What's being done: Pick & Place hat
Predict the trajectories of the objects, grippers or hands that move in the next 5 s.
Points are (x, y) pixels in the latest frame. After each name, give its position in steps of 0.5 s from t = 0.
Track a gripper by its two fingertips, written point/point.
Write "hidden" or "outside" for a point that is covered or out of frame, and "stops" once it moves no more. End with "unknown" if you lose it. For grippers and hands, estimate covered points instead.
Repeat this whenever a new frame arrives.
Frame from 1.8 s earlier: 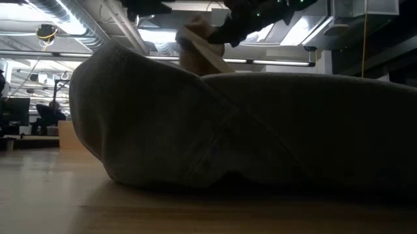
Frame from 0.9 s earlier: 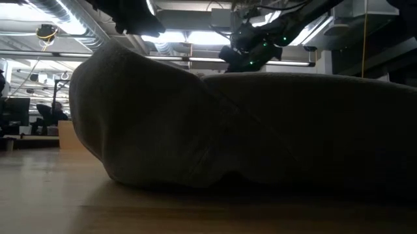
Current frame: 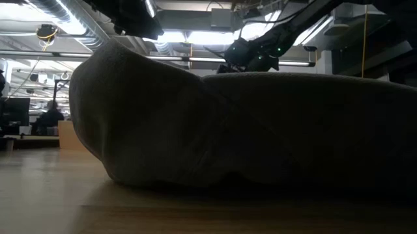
robot's left gripper: (158, 39)/(163, 34) (157, 41)/(162, 37) (156, 43)/(162, 39) (159, 42)/(165, 36) (160, 41)/(165, 35) (160, 42)/(164, 37) (157, 47)/(161, 42) (158, 45)/(163, 39) (158, 46)/(164, 37) (153, 53)/(158, 46) (153, 53)/(158, 46)
robot's right gripper: (219, 112)/(219, 112) (219, 112)/(220, 113) (222, 104)/(226, 107) (215, 77)/(220, 82) (215, 80)/(217, 82) (210, 104)/(210, 104) (199, 121)/(199, 121) (219, 56)/(219, 56) (250, 45)/(252, 51) (297, 80)/(298, 87) (324, 127)/(321, 127)

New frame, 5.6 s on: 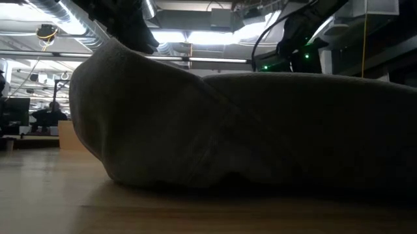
robot's right gripper: (327, 138)/(319, 133) (316, 136)/(309, 129) (315, 134)/(315, 134) (315, 117)/(311, 116) (318, 118)/(306, 115) (336, 135)/(318, 127) (324, 142)/(308, 134) (323, 151)/(308, 140) (305, 141)/(303, 134) (277, 132)/(286, 130) (279, 140)/(290, 137)

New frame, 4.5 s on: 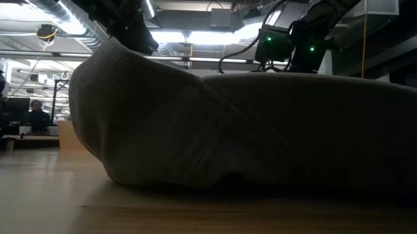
tan baseball cap: hidden hidden hidden hidden hidden hidden hidden (209, 31) (202, 20) (202, 14) (203, 13)
robot's left gripper: (152, 53)/(158, 47) (152, 53)/(158, 47) (153, 53)/(158, 46) (153, 53)/(158, 46) (153, 53)/(158, 46) (153, 53)/(158, 46) (159, 45)/(164, 38) (164, 27)/(171, 20) (168, 23)/(177, 18) (173, 28)/(182, 22) (184, 20)/(187, 15)
robot's right gripper: (277, 132)/(286, 130) (279, 140)/(290, 137) (273, 149)/(285, 146) (279, 142)/(280, 142) (275, 135)/(275, 135) (274, 87)/(275, 87) (255, 25)/(255, 25) outside outside outside outside

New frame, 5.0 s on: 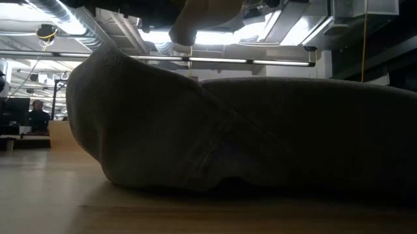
tan baseball cap: (203, 13) (202, 12) (194, 13) (186, 14) (181, 19) (180, 28) (178, 36) (181, 31) (182, 28) (191, 30) (204, 35)
robot's left gripper: (184, 20)/(187, 15) (183, 7)/(183, 7) outside outside outside outside outside outside outside outside outside
robot's right gripper: outside outside outside outside outside outside outside/(203, 1) outside/(188, 3) outside/(183, 10) outside/(183, 1) outside

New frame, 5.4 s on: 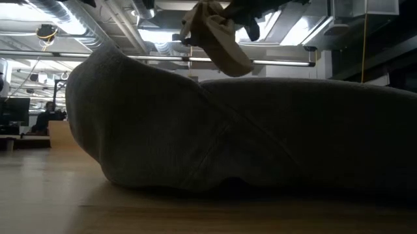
tan baseball cap: (215, 38) (212, 47) (211, 55) (212, 55) (209, 51) (201, 43) (183, 29) (166, 16) (167, 10) (172, 10) (177, 9)
robot's left gripper: outside (195, 11)/outside (205, 31)/(206, 11) (210, 39)/(212, 17) (210, 31)/(211, 26) (205, 10)/(205, 8) outside outside outside outside outside
robot's right gripper: (217, 17)/(217, 18) (219, 25)/(219, 26) (213, 39)/(213, 40) (211, 36)/(212, 37) (210, 33)/(211, 33) (213, 33)/(215, 41) (213, 17)/(217, 37) (202, 13)/(206, 32) (185, 19)/(187, 38) (182, 4)/(180, 23) (190, 2)/(190, 3)

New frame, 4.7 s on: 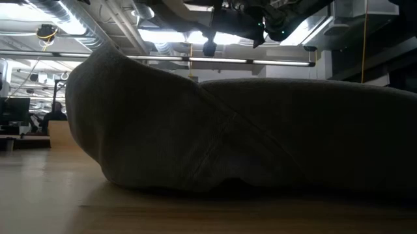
tan baseball cap: (174, 10) (179, 8) (188, 12) (190, 19) (190, 19) (193, 15) (192, 11) (192, 10) (192, 11) (186, 13) (171, 19)
robot's left gripper: outside outside outside (159, 10)/outside (165, 20)/outside (170, 4)/outside outside outside (170, 2)/outside outside outside
robot's right gripper: outside/(181, 14) outside (220, 0)/(219, 1) (227, 6)/(227, 7) (227, 3)/(227, 4) (225, 10)/(225, 11) (222, 2)/(222, 3) outside/(221, 0) outside outside/(221, 3) (238, 25)/(240, 39)

